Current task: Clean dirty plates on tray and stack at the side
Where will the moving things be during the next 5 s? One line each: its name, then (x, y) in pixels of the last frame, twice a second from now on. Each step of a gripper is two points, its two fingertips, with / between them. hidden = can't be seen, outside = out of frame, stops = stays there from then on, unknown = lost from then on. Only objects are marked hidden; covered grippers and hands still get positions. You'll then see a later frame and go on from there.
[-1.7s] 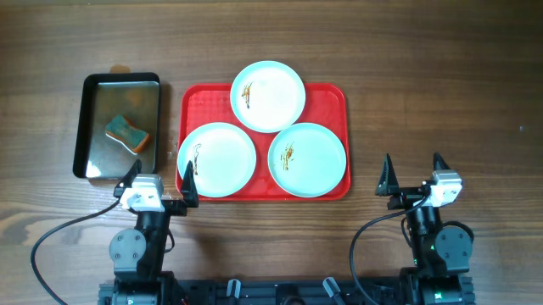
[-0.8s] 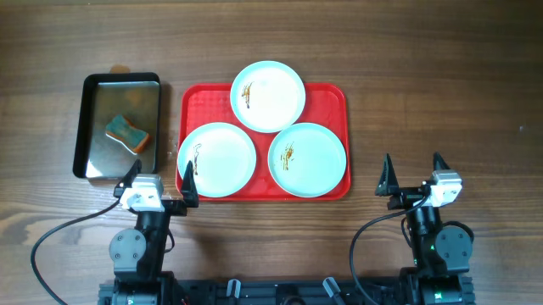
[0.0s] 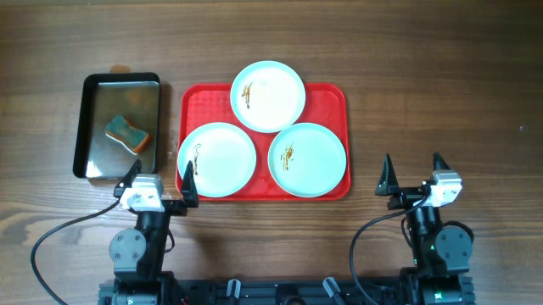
robot's left gripper: (141, 160)/(187, 162) (141, 160)/(187, 162) (141, 160)/(187, 162) (141, 160)/(187, 162) (141, 160)/(187, 162) (141, 160)/(187, 162) (141, 160)/(187, 162) (209, 173)/(232, 191) (128, 140)/(167, 126) (91, 138)/(123, 112) (127, 140)/(136, 130)

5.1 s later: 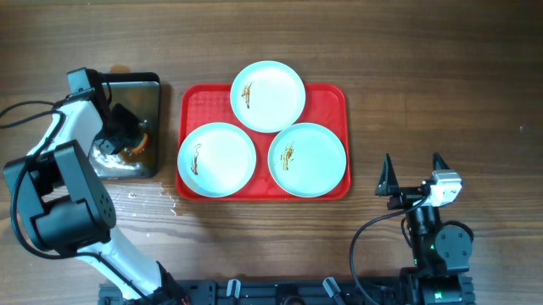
green and orange sponge: (129, 136) (130, 137) (131, 139) (129, 141) (111, 142) (98, 102) (171, 120) (220, 150) (219, 154) (219, 155) (225, 160)
robot's left gripper: (132, 137)/(132, 137) (119, 137)/(129, 127) (134, 144)/(134, 144) (131, 135)/(131, 135) (89, 113)/(89, 113) (103, 119)/(103, 119) (193, 119)/(193, 119) (217, 146)/(232, 142) (213, 151)/(223, 148) (210, 154)/(221, 152) (226, 160)/(226, 160)

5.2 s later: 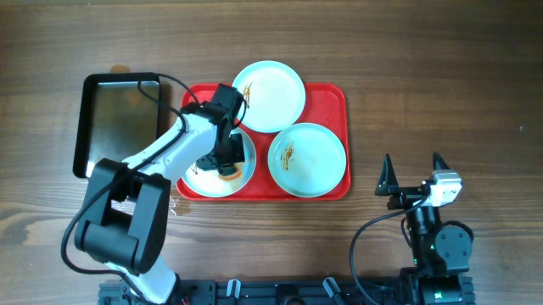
green and orange sponge: (229, 163) (193, 168) (185, 149) (170, 154) (171, 156) (172, 158) (174, 159) (189, 159) (204, 158) (210, 169) (191, 160)
light blue plate: (216, 159) (204, 160) (204, 160) (203, 160) (201, 160) (199, 161) (199, 161) (208, 161) (217, 161) stops
light blue plate: (307, 159) (294, 164) stops
red tray: (263, 141) (250, 144) stops
robot's left gripper: (227, 164)/(227, 164) (188, 169)/(188, 169) (189, 140)/(189, 140) (171, 147)/(171, 146) (172, 151)/(172, 151) (171, 152)/(171, 152) (171, 154)/(171, 154) (191, 159)/(191, 159) (208, 156)/(208, 156) (211, 168)/(211, 168) (179, 167)/(179, 167)
robot's right gripper: (387, 155)/(433, 153) (387, 155)/(433, 153) (367, 163)/(404, 153) (346, 166)/(361, 152) (231, 135)/(247, 127) (228, 152)/(243, 147) (233, 157)/(238, 156) (245, 153)/(247, 152) (252, 151)/(252, 150) (251, 151)/(251, 151) (249, 154)/(249, 154)

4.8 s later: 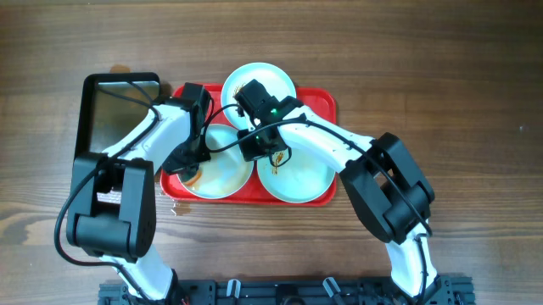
green and orange sponge: (187, 170) (197, 144) (214, 154) (195, 160) (184, 164) (207, 169) (178, 169) (178, 168) (175, 173) (173, 179) (169, 181)
light blue plate: (215, 161) (213, 161) (213, 161) (212, 161) (212, 162) (212, 162) (210, 161) (213, 160) (234, 149) (259, 128) (246, 109)
robot's left gripper: (184, 171)/(184, 171) (197, 142)/(197, 141) (214, 152)/(214, 152) (183, 159)/(183, 159) (180, 161)/(180, 161) (208, 168)/(208, 168) (173, 170)/(173, 170) (171, 155)/(171, 155) (169, 172)/(169, 172) (169, 177)/(169, 177) (170, 178)/(170, 178)
robot's right gripper: (250, 152)/(251, 152) (249, 153)/(249, 153) (249, 153)/(249, 153) (248, 153)/(248, 153) (248, 154)/(248, 154) (248, 154)/(248, 154) (246, 155)/(247, 155) (246, 153)/(246, 153) (267, 123)/(267, 123) (295, 117)/(295, 117) (286, 96)/(287, 96)

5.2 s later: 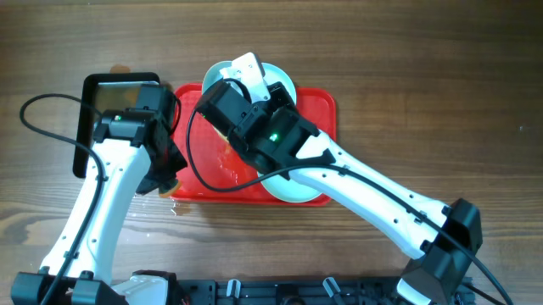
green and orange sponge: (166, 181) (167, 180) (168, 180) (170, 178) (171, 176) (171, 174) (171, 174) (171, 173) (171, 172) (173, 169) (196, 159)
light blue plate: (236, 102) (222, 119) (253, 103) (337, 103) (386, 112) (388, 122) stops
light blue plate: (258, 99) (258, 99) (258, 99) (258, 99) (258, 99) (258, 99) (250, 101) (216, 134) (209, 148) (206, 156) (205, 156)
robot's left gripper: (162, 178)/(162, 178) (163, 177)/(163, 176) (163, 176)/(163, 176) (166, 173)/(167, 173) (167, 172)/(168, 172) (168, 169)/(168, 169) (168, 169)/(168, 169) (168, 169)/(168, 169) (169, 167)/(169, 167) (170, 162)/(170, 162) (197, 156)/(197, 156)
robot's right gripper: (270, 89)/(270, 89) (244, 95)/(244, 95) (255, 101)/(255, 101) (394, 92)/(394, 92) (390, 105)/(418, 125) (281, 83)/(317, 81) (287, 100)/(293, 100) (245, 130)/(245, 130) (242, 141)/(246, 141) (240, 147)/(241, 147) (240, 147)/(241, 147)

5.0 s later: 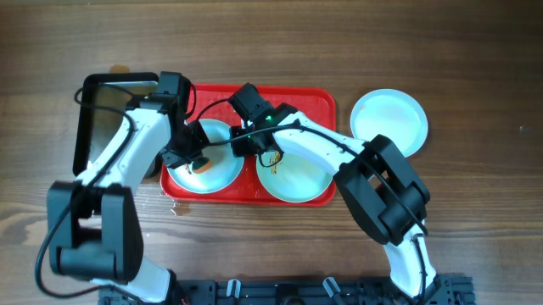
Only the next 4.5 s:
green and orange sponge: (196, 159) (191, 166) (186, 162) (197, 151) (185, 155) (174, 159) (171, 167) (186, 169) stops
light blue plate: (205, 156) (203, 157) (202, 159) (204, 153) (209, 137) (215, 121) (247, 94) (277, 44) (300, 65) (372, 90)
robot's left gripper: (197, 156)/(197, 156) (195, 166)/(195, 166) (171, 158)/(171, 158) (210, 153)/(210, 153) (176, 173)/(176, 173) (146, 147)/(146, 147) (167, 161)/(167, 161) (184, 163)/(185, 163) stops
robot's right gripper: (240, 147)/(241, 147) (240, 148)/(240, 148) (238, 150)/(238, 150) (237, 150)/(238, 150) (237, 151)/(237, 151) (235, 150)/(235, 150) (288, 81)/(288, 81) (304, 33)/(304, 33) (322, 47)/(323, 47) (439, 82)/(440, 82)

